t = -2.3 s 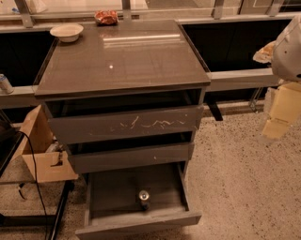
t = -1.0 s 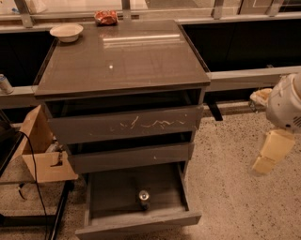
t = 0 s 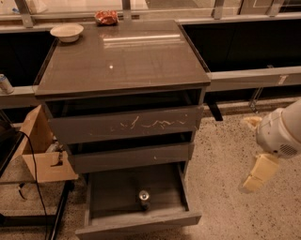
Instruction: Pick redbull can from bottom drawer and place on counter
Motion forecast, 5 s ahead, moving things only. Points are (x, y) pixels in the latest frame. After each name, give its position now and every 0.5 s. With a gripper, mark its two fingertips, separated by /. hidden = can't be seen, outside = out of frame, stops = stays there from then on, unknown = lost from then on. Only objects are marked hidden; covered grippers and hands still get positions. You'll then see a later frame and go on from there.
robot gripper: (242, 190)/(242, 120) (231, 202)/(233, 137) (218, 217)/(222, 157) (214, 220)/(218, 161) (207, 228)/(211, 172) (192, 229)/(202, 177) (187, 227)/(200, 178) (185, 223)/(198, 176) (181, 219)/(189, 175) (176, 214)/(181, 174) (173, 214)/(176, 175)

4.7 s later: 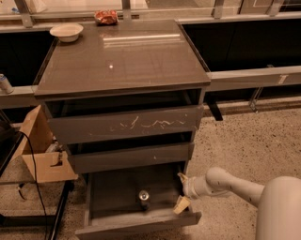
robot gripper: (175, 213)/(178, 174) (172, 214)/(175, 175) (170, 215)/(172, 176) (167, 215)/(168, 177) (164, 215)/(164, 178) (158, 210)/(158, 183) (154, 208)/(155, 187) (152, 211)/(151, 186) (148, 211)/(147, 186) (145, 211)/(144, 186) (142, 210)/(142, 186)

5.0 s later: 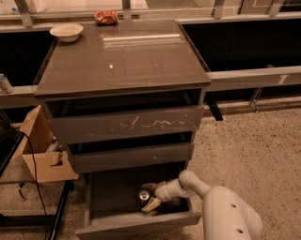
red bull can: (144, 200) (145, 200) (145, 200) (144, 199) (142, 197) (142, 189) (142, 187) (143, 174) (146, 158) (147, 151) (150, 139)
robot gripper: (142, 210)/(142, 186) (141, 207)/(142, 189) (140, 204)/(142, 191) (139, 204)/(141, 191) (137, 203)/(140, 188) (136, 195)/(138, 180) (135, 193)/(137, 178) (135, 180)/(137, 164) (137, 165)/(140, 147) (138, 157)/(141, 139) (140, 144)/(144, 127)

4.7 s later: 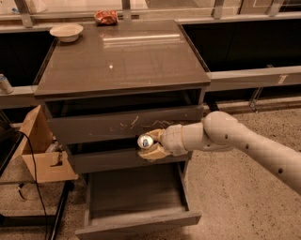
red bull can: (148, 148) (151, 134) (152, 121) (151, 109) (150, 90) (152, 70) (148, 59) (143, 54) (139, 55) (136, 58) (135, 61)
robot gripper: (138, 154)/(142, 137) (141, 139)/(145, 121) (142, 126)/(146, 108) (140, 112)/(145, 94) (139, 92)/(144, 74) (140, 70)/(146, 53) (137, 58)/(143, 42) (133, 53)/(139, 38) (128, 54)/(135, 41) (125, 57)/(132, 43) (125, 59)/(131, 46)

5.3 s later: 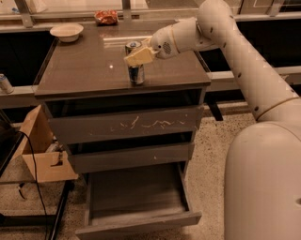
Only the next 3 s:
robot gripper: (124, 60)/(131, 47) (126, 60)/(132, 48) (127, 60)/(134, 48) (128, 60)/(134, 48) (128, 60)/(135, 48) (129, 63)/(135, 47) (129, 71)/(137, 43)

